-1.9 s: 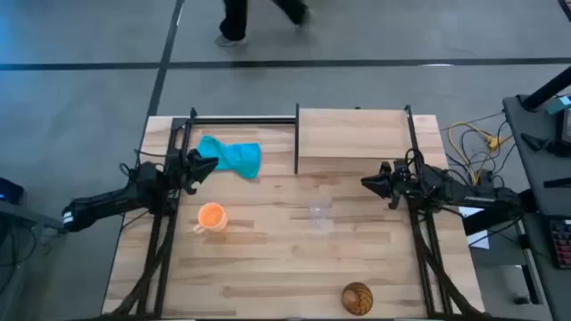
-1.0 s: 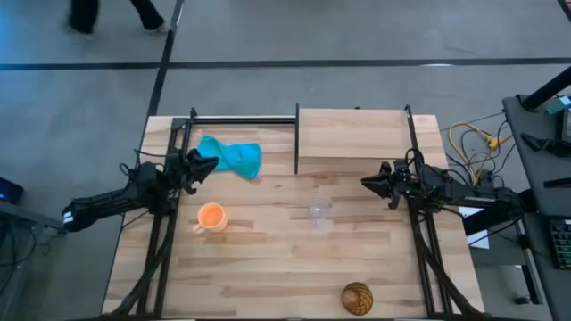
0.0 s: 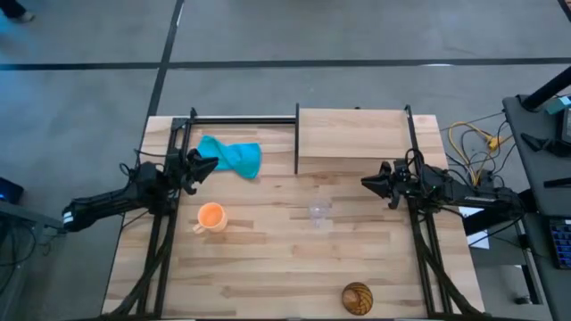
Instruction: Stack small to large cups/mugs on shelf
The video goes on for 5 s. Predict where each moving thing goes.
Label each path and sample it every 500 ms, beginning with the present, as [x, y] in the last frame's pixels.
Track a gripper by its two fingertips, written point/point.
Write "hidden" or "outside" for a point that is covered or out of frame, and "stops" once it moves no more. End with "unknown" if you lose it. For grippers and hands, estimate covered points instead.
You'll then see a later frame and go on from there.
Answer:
robot's left gripper: [222, 161]/[222, 164] [222, 161]/[222, 164] [222, 160]/[222, 163] [221, 157]/[221, 160] [238, 164]/[238, 168] [257, 158]/[258, 163] [268, 169]/[268, 175] [260, 165]/[260, 171] [260, 166]/[260, 171] [259, 165]/[259, 170] [256, 163]/[256, 169]
robot's right gripper: [361, 183]/[361, 180] [361, 183]/[361, 180] [361, 183]/[361, 180] [362, 179]/[361, 177] [360, 175]/[359, 173] [344, 187]/[344, 185] [329, 193]/[330, 191] [320, 201]/[322, 198] [325, 210]/[328, 206] stops

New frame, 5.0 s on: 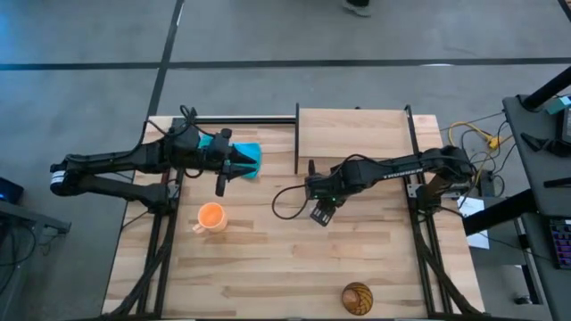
amber textured cup: [357, 299] [357, 299] [357, 299] [357, 299] [357, 299] [357, 299] [357, 299] [358, 297] [362, 277] [366, 233] [372, 190]
robot's left gripper: [256, 163]/[256, 169] [257, 165]/[257, 171] [271, 189]/[270, 195] [272, 189]/[271, 194] [272, 189]/[271, 195] [274, 184]/[273, 190] [274, 181]/[273, 187] [273, 181]/[272, 187] stops
robot's right gripper: [323, 208]/[327, 203] [326, 214]/[330, 208] [330, 211]/[335, 206] [340, 220]/[344, 215] [364, 262]/[367, 256] [367, 284]/[371, 278] [363, 293]/[366, 286] [363, 290]/[365, 286] [370, 280]/[370, 279] [384, 226]/[384, 226] [390, 185]/[390, 185]

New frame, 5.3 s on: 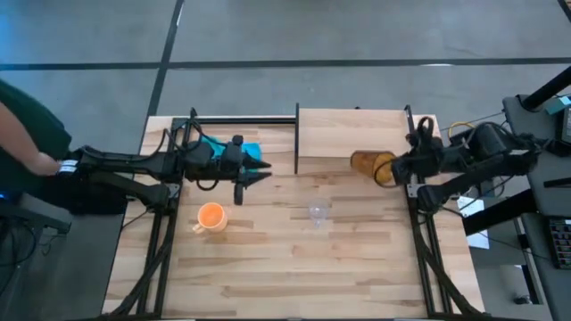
amber textured cup: [375, 166] [381, 148] [386, 136] [387, 136] [387, 136] [386, 135] [386, 135] [381, 137] [379, 138] stops
robot's left gripper: [272, 166]/[272, 172] [266, 140]/[269, 146] [265, 136]/[268, 142] [300, 125]/[301, 132] [343, 111]/[344, 117] [360, 116]/[359, 122] [360, 123]/[359, 128] [365, 124]/[365, 129] [363, 129]/[362, 135] [362, 129]/[362, 134] [360, 133]/[360, 138]
robot's right gripper: [392, 159]/[392, 159] [399, 137]/[399, 137] [402, 137]/[402, 137] [403, 136]/[403, 136] [402, 136]/[402, 136] [402, 137]/[402, 137] [402, 137]/[402, 137] [396, 139]/[396, 139] [395, 140]/[395, 140] [391, 140]/[391, 140] [388, 138]/[388, 138]

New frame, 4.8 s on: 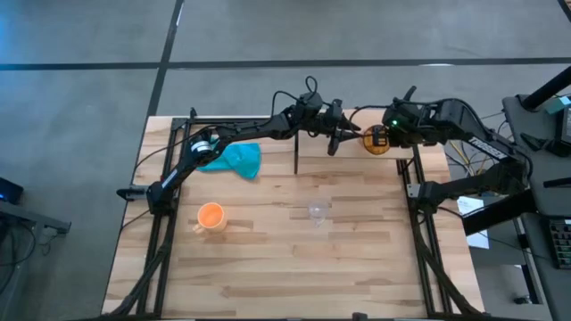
robot's left gripper: [361, 130]/[361, 135] [359, 133]/[359, 138] [358, 132]/[358, 137] [358, 130]/[359, 135] [358, 131]/[358, 136] [358, 133]/[358, 138] [357, 128]/[357, 133] [354, 119]/[355, 123] [351, 113]/[351, 117] [349, 115]/[350, 120] [344, 119]/[343, 124]
robot's right gripper: [388, 140]/[388, 140] [389, 136]/[389, 136] [391, 138]/[391, 138] [388, 140]/[388, 140] [384, 133]/[384, 133] [382, 131]/[383, 130] [379, 131]/[381, 131] [382, 129]/[384, 129] [383, 126]/[385, 125] [381, 114]/[383, 114] [381, 124]/[383, 123]

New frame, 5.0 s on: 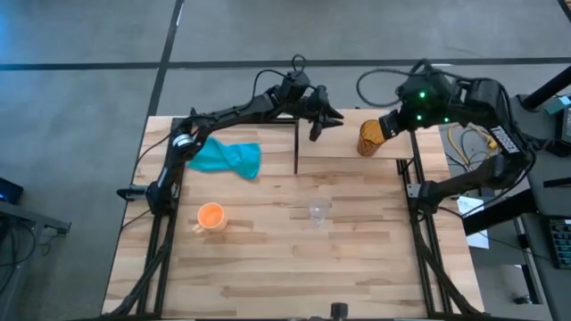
robot's left gripper: [344, 119]/[343, 124] [343, 142]/[341, 147] [348, 148]/[347, 154] [353, 147]/[352, 153] [356, 146]/[356, 152] [357, 146]/[357, 151] [353, 152]/[353, 157] [350, 146]/[350, 151] [343, 123]/[343, 128] [341, 120]/[341, 125] [339, 115]/[339, 121]
robot's right gripper: [381, 124]/[383, 123] [375, 141]/[377, 140] [352, 146]/[353, 145] [349, 130]/[350, 130] [348, 130]/[349, 129] [348, 130]/[350, 129] [348, 130]/[349, 129] [356, 148]/[357, 147] [352, 163]/[354, 162] [355, 163]/[356, 162] [357, 160]/[359, 159]

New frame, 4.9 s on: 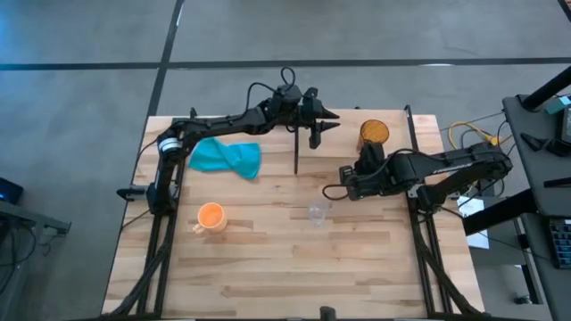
amber textured cup: [373, 138] [373, 138] [373, 138] [373, 138] [375, 136] [377, 134] [377, 134] [377, 134] [381, 132] [385, 131] [386, 130]
robot's left gripper: [339, 117]/[340, 122] [338, 109]/[339, 115] [337, 109]/[338, 115] [337, 109]/[338, 115] [337, 109]/[338, 115] [337, 109]/[338, 115] [337, 109]/[338, 115] [337, 109]/[338, 115] [334, 105]/[335, 110] stops
robot's right gripper: [357, 162]/[358, 161] [358, 155]/[360, 155] [360, 150]/[362, 150] [364, 149]/[365, 149] [369, 147]/[371, 146] [375, 145]/[377, 145] [356, 142]/[357, 142] [358, 140]/[359, 139] [363, 142]/[365, 142] [373, 141]/[375, 141] [374, 141]/[375, 141]

